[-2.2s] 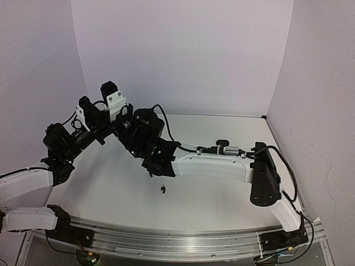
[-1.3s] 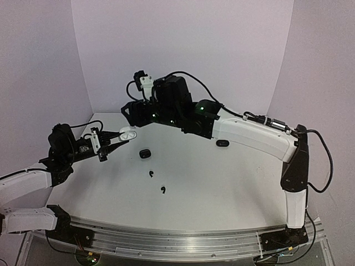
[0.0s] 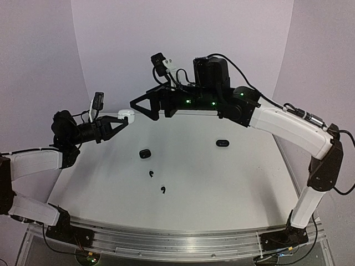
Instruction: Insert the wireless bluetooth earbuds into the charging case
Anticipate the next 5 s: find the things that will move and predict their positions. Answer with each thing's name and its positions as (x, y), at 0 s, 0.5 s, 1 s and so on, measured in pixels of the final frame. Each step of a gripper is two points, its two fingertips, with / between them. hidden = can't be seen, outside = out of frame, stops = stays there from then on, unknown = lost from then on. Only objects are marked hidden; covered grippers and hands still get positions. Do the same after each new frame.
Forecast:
white charging case: (126, 116) (124, 114) (123, 112) (128, 112) (146, 118) (171, 130) (196, 142) (202, 143) stops
robot's left gripper: (127, 121)/(126, 122) (126, 118)/(124, 120) (126, 117)/(124, 119) (127, 116)/(123, 120) (126, 124)/(129, 129) (125, 128)/(131, 134) (126, 130)/(133, 135) (127, 129)/(133, 134) (127, 129)/(133, 134) (127, 131)/(134, 139) (133, 137)/(138, 149)
robot's right gripper: (132, 104)/(147, 95) (127, 113)/(137, 107) (126, 112)/(128, 110) (127, 112)/(129, 111) (167, 115)/(168, 115) (199, 140)/(201, 141) (202, 141)/(203, 141) (203, 140)/(205, 141) (202, 138)/(208, 141) (200, 132)/(208, 135) (187, 104)/(199, 104)

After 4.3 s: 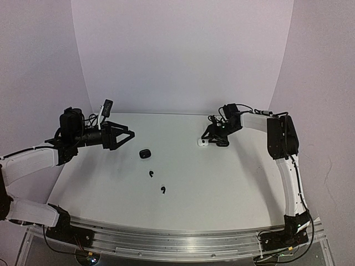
black charging case: (145, 154) (145, 154) (145, 154) (145, 154) (146, 154) (145, 140) (144, 129) (145, 131) (147, 127) (149, 109) (137, 107)
robot's left gripper: (127, 129)/(133, 135) (128, 135)/(135, 146) (140, 146)/(143, 160) (142, 151)/(145, 162) (145, 153)/(146, 158) (141, 141)/(141, 149) (144, 125)/(144, 136) (145, 126)/(145, 137) (145, 123)/(144, 141) (136, 115)/(134, 130) (131, 114)/(128, 126)
robot's right gripper: (203, 138)/(209, 141) (190, 110)/(202, 113) (189, 116)/(202, 114) (188, 119)/(202, 117) (188, 119)/(202, 117) (176, 121)/(189, 121) (150, 135)/(159, 135) (145, 132)/(149, 133) (144, 132)/(146, 133) (152, 105)/(152, 104) (131, 118)/(131, 114)

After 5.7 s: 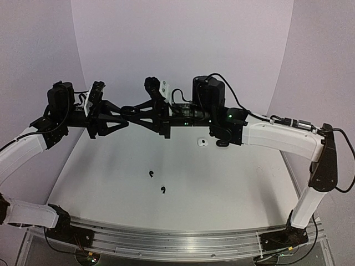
black charging case: (130, 113) (129, 113) (129, 114) (131, 118) (133, 124) (135, 125) (136, 122) (136, 124) (130, 128) (117, 129) (113, 127)
robot's left gripper: (130, 115)/(128, 123) (129, 115)/(128, 122) (129, 114)/(127, 120) (131, 119)/(130, 125) (131, 124)/(130, 130) (131, 129)/(130, 135) (132, 128)/(132, 132) (133, 129)/(133, 133) (127, 135)/(128, 139) (114, 135)/(117, 138) (110, 134)/(114, 136)
robot's right gripper: (130, 118)/(131, 114) (129, 119)/(130, 115) (128, 118)/(128, 114) (126, 120)/(132, 108) (129, 122)/(134, 113) (134, 118)/(139, 111) (135, 117)/(141, 111) (130, 114)/(137, 108) (149, 95)/(158, 96) (159, 141)/(172, 142) (155, 185)/(167, 184)

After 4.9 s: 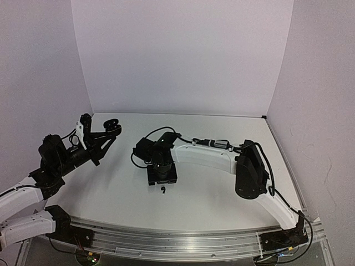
black charging case: (113, 127) (113, 127) (113, 127) (113, 128) (113, 127) (115, 124) (115, 121) (114, 116) stops
robot's left gripper: (110, 134)/(114, 136) (110, 134)/(114, 137) (110, 134)/(114, 137) (110, 134)/(114, 137) (111, 134)/(114, 137) (112, 129)/(115, 133) (113, 124)/(116, 128) (115, 123)/(117, 128) (115, 119)/(118, 124) stops
robot's right gripper: (155, 183)/(168, 182) (158, 187)/(167, 186) (159, 189)/(165, 188) (162, 189)/(164, 188) (162, 181)/(164, 181) (143, 94)/(145, 93) (111, 107)/(113, 105) (111, 108)/(113, 106) (113, 112)/(114, 110) (116, 108)/(117, 106) (118, 107)/(119, 105)

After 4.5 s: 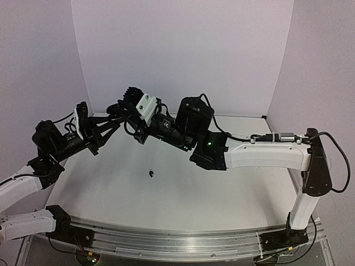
black charging case: (115, 114) (116, 114) (116, 114) (116, 114) (116, 113) (115, 111) (115, 109) (114, 107) stops
robot's left gripper: (115, 118)/(118, 123) (116, 119)/(118, 124) (116, 119)/(118, 124) (116, 119)/(118, 124) (116, 118)/(118, 123) (114, 115)/(117, 119) (113, 113)/(116, 117) (112, 110)/(115, 115) stops
robot's right gripper: (116, 108)/(117, 106) (118, 107)/(119, 105) (118, 109)/(120, 107) (120, 108)/(122, 106) (120, 109)/(122, 107) (118, 105)/(120, 103) (117, 103)/(119, 101) (115, 100)/(117, 98) stops

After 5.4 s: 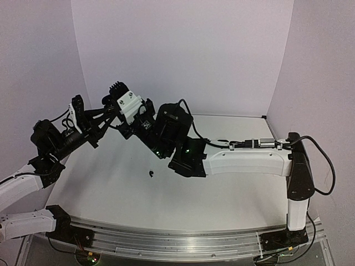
robot's right gripper: (113, 101)/(117, 97) (111, 102)/(117, 97) (104, 103)/(115, 94) (122, 68)/(140, 65) (140, 137)/(155, 137) (145, 164)/(155, 162) (145, 171)/(154, 169) (149, 174)/(154, 172) (150, 173)/(154, 172) (151, 173)/(153, 172) (147, 151)/(148, 151)

